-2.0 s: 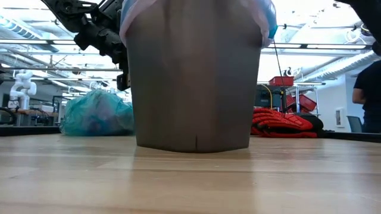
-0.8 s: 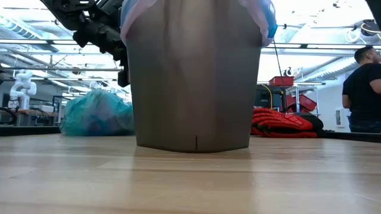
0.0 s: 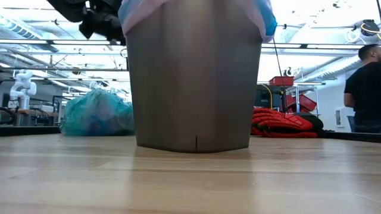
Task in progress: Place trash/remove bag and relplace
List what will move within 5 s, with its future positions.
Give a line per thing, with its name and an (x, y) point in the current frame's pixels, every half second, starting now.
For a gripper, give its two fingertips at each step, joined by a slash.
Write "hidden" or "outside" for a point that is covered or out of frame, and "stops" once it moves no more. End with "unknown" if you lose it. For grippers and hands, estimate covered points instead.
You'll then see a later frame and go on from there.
robot's left gripper: (164, 47)/(164, 45) (154, 61)/(155, 61) (155, 60)/(155, 60) (155, 60)/(155, 60) (155, 56)/(155, 56) (156, 50)/(156, 50) (155, 54)/(155, 54) (148, 69)/(148, 69) (155, 59)/(157, 47) (153, 57)/(156, 44) (158, 38)/(161, 23)
robot's right gripper: outside (208, 21)/(208, 21) (207, 31)/(208, 32) (208, 36)/(210, 41) (213, 49)/(213, 50) (208, 26)/(212, 36) (210, 56)/(211, 58) (210, 58)/(210, 58) (212, 59)/(212, 59) (221, 76)/(221, 76) (218, 71)/(218, 71)

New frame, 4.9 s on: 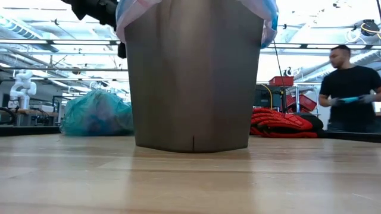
grey trash bin: (193, 70) (193, 70) (193, 70) (193, 70) (193, 70) (193, 70) (189, 71) (187, 71) (184, 72) stops
white bin liner with blue drawstring: (196, 18) (195, 18) (194, 18) (193, 18) (193, 18) (193, 18) (189, 19) (186, 19) (184, 19) stops
robot's left gripper: (157, 45)/(159, 30) (162, 55)/(163, 49) (165, 65)/(165, 64) (158, 76)/(158, 76) (158, 51)/(158, 50) (148, 25)/(148, 24) (145, 15)/(145, 15) (139, 2)/(139, 2) outside outside (114, 24)/(114, 24)
robot's right gripper: (218, 73)/(218, 73) (218, 47)/(219, 47) (223, 51)/(223, 51) (227, 64)/(227, 64) (230, 52)/(230, 52) outside outside (222, 19)/(222, 19) (206, 3)/(206, 3) (199, 8)/(199, 8) (198, 9)/(198, 9)

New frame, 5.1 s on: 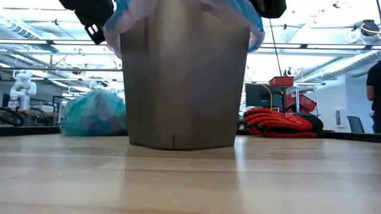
grey trash bin: (183, 73) (185, 74) (185, 74) (185, 74) (187, 74) (185, 73) (179, 72) (177, 71) (181, 72) (195, 75) (190, 78)
white bin liner with blue drawstring: (183, 21) (185, 24) (185, 24) (186, 24) (188, 24) (184, 22) (178, 20) (175, 19) (179, 20) (192, 24) (188, 28)
robot's left gripper: (116, 25)/(116, 25) (117, 38)/(117, 38) (118, 34)/(118, 34) (98, 22)/(98, 22) (123, 51)/(123, 51) (147, 66)/(147, 66) (147, 62)/(147, 62) (135, 31)/(135, 31) (133, 36)/(133, 36) (152, 50)/(152, 50) (142, 54)/(142, 54)
robot's right gripper: (199, 9)/(199, 9) (212, 25)/(212, 25) (210, 13)/(210, 13) outside (243, 20)/(243, 20) (235, 18)/(235, 18) (250, 14)/(250, 14) (256, 34)/(256, 34) (275, 12)/(275, 12) (255, 26)/(255, 26) (246, 42)/(246, 42)

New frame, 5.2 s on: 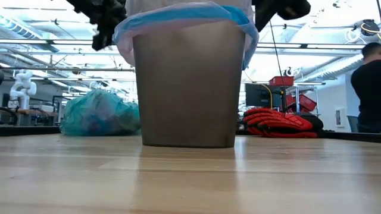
robot's left gripper: (138, 41)/(138, 41) (128, 9)/(128, 9) (143, 40)/(143, 40) (120, 42)/(120, 42) (116, 68)/(116, 68) (105, 66)/(105, 66) stops
robot's right gripper: (254, 34)/(254, 34) outside (279, 24)/(279, 24) (300, 26)/(300, 26) (289, 52)/(289, 52) (292, 51)/(292, 51) (293, 53)/(293, 53) (302, 85)/(302, 85) stops

